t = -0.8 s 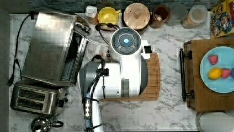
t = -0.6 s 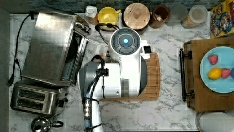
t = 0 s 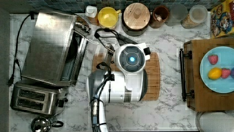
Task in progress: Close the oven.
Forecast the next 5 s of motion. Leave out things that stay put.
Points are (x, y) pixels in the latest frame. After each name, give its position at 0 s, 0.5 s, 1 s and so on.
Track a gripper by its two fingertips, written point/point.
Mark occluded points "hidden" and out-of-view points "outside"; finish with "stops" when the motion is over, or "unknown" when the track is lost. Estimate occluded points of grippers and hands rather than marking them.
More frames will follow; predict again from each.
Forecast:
gripper: (123, 58)/(120, 56) (129, 69)/(126, 67) (127, 75)/(124, 74) (124, 74)/(122, 73) (117, 74)/(115, 73) (116, 71)/(113, 70) (115, 71)/(113, 70) (111, 73)/(109, 73) (110, 70)/(108, 70) (110, 70)/(108, 69) (107, 68)/(105, 68)

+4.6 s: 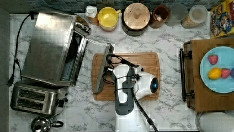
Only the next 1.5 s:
toaster oven glass door: (94, 65) (91, 64) (88, 62) (81, 59)
gripper: (110, 70)/(108, 69) (106, 68)/(104, 67) (100, 65)/(98, 64) (85, 62)/(82, 61)

